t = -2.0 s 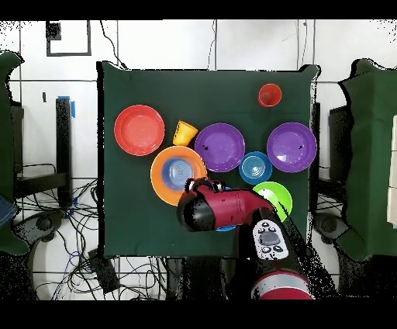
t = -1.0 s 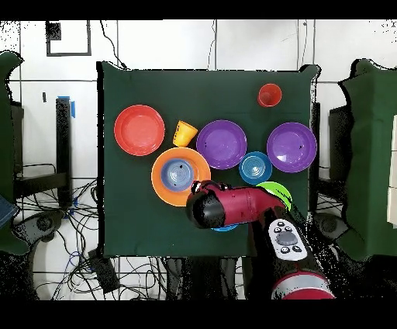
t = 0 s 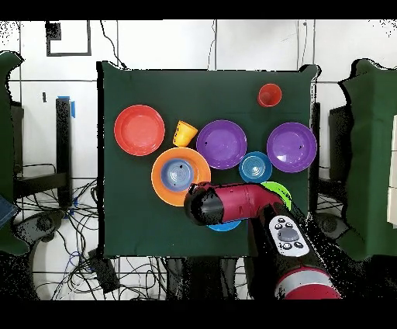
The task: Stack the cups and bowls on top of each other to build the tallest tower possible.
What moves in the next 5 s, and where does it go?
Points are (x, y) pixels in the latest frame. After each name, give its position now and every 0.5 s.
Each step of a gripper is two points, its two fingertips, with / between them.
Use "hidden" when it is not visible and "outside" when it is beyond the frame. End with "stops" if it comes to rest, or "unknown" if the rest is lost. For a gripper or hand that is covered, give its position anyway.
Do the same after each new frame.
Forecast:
gripper: (204, 187)/(213, 188) (208, 187)/(208, 187) (204, 186)/(204, 186) (204, 185)/(204, 185) (204, 185)/(204, 185) (204, 185)/(204, 185) (201, 185)/(206, 185) (197, 185)/(209, 185) (199, 185)/(211, 185) (199, 184)/(211, 185) (209, 181)/(221, 182)

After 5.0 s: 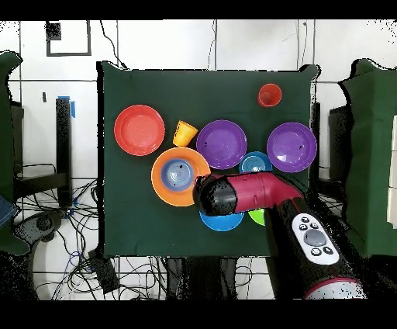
gripper: (209, 181)/(221, 182) (212, 174)/(225, 175) (208, 160)/(221, 161) (209, 155)/(221, 156) (209, 152)/(221, 154) (209, 146)/(221, 148) (207, 146)/(219, 147) (206, 146)/(218, 148) (205, 140)/(217, 142) (208, 131)/(220, 133) (211, 124)/(223, 127)

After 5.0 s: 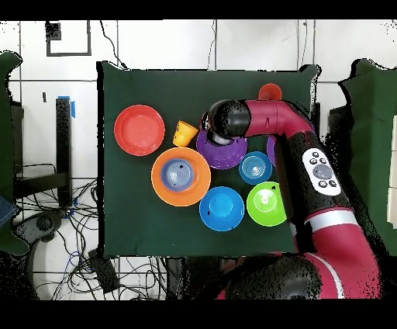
gripper: (211, 124)/(223, 127) (214, 123)/(226, 124) (223, 127)/(235, 126) (229, 137)/(240, 133) (225, 142)/(235, 135) (223, 139)/(233, 132) (226, 135)/(237, 128) (225, 136)/(236, 129) stops

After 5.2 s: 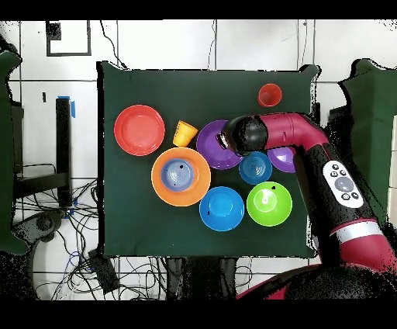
gripper: (224, 137)/(234, 130) (232, 137)/(242, 131) (246, 137)/(258, 131) (249, 135)/(260, 129) (249, 135)/(260, 130) (248, 138)/(259, 132) (245, 140)/(256, 135) (244, 141)/(254, 135) (242, 142)/(252, 137) (235, 147)/(245, 142) (234, 149)/(243, 144)

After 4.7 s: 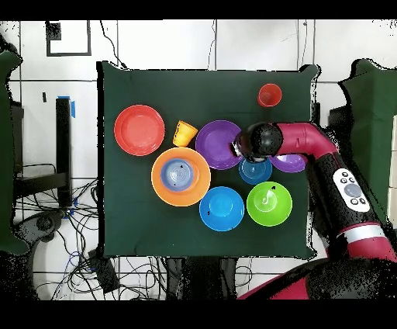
purple bowl: (220, 145) (220, 145) (218, 146) (217, 146) (216, 147) (217, 146) (219, 144) (225, 139) (231, 137) (235, 136) (238, 135)
gripper: (234, 148)/(244, 143) (233, 150)/(243, 145) (236, 148)/(241, 146) (236, 145)/(239, 144) (236, 145)/(239, 144) (236, 142)/(238, 141) (238, 132)/(238, 132) (245, 129)/(245, 129) (252, 126)/(252, 126) (257, 126)/(257, 126) (262, 125)/(262, 125)

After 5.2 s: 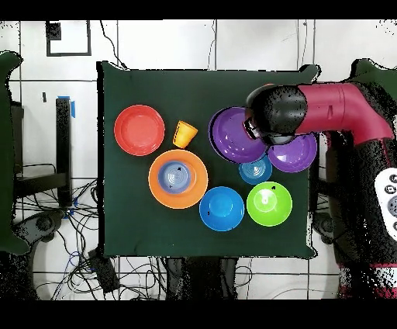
purple bowl: (239, 135) (239, 135) (238, 138) (232, 148) (225, 157) (217, 161) (207, 162) (194, 160) (191, 161) (196, 163) (198, 164)
gripper: (263, 125)/(263, 125) (264, 125)/(264, 125) (262, 128)/(262, 128) (253, 139)/(253, 139) (246, 147)/(246, 147) (239, 150)/(239, 150) (224, 149)/(224, 149) (211, 147)/(211, 147) (212, 149)/(212, 149) (217, 152)/(217, 152) (214, 157)/(214, 157)

